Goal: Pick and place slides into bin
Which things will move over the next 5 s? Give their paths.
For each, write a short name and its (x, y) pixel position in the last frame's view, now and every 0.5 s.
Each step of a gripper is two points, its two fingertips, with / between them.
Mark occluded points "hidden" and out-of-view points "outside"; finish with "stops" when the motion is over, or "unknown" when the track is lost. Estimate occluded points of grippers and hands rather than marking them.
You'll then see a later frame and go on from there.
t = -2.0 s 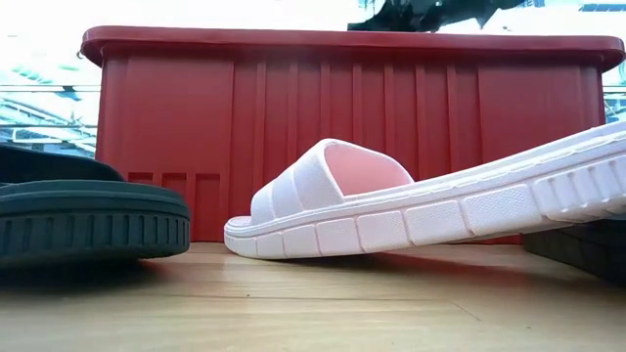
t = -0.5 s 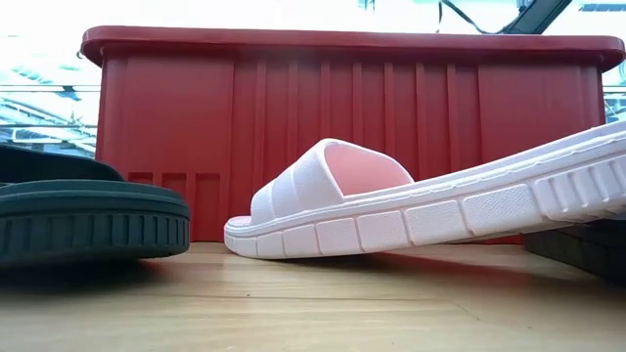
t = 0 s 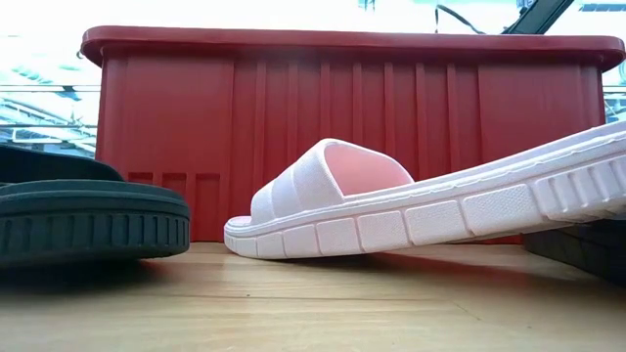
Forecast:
red plastic bin: (352, 137) (352, 137) (352, 137) (352, 137) (352, 137) (352, 137) (352, 137) (353, 137) (354, 137) (361, 136) (371, 136)

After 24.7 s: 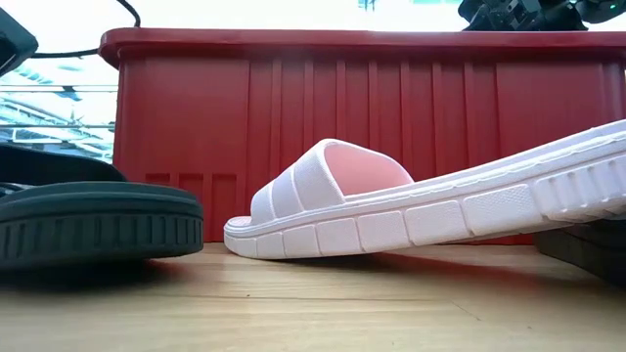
left gripper: outside outside outside outside outside outside outside outside outside (212, 81)/(231, 79) (210, 98)/(244, 94)

